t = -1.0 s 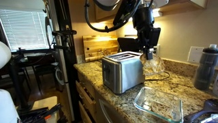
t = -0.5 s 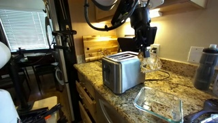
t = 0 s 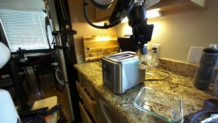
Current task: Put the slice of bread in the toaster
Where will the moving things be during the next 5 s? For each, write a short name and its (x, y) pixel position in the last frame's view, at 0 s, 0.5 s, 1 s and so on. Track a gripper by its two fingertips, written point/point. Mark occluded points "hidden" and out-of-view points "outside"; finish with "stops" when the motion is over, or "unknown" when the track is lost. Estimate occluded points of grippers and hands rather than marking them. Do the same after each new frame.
slice of bread: (147, 59) (144, 58) (142, 57) (140, 55) (137, 51) (133, 49) (128, 48) (123, 48) (121, 48) stops
gripper: (145, 54)/(143, 55) (143, 53)/(141, 54) (140, 53)/(139, 53) (138, 51)/(137, 51) (136, 46)/(135, 47) (132, 45)/(131, 46) (125, 44)/(124, 45) (120, 44)/(119, 45) (118, 44)/(117, 45) stops

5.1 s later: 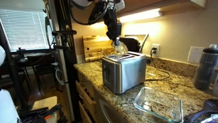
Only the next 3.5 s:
slice of bread: (120, 49) (122, 49) (124, 50) (126, 51) (127, 53) (127, 53) hidden hidden
gripper: (118, 45)/(117, 46) (119, 46)/(118, 46) (122, 47)/(121, 47) (125, 47)/(124, 47) (128, 46)/(125, 47) (131, 44)/(123, 46) stops

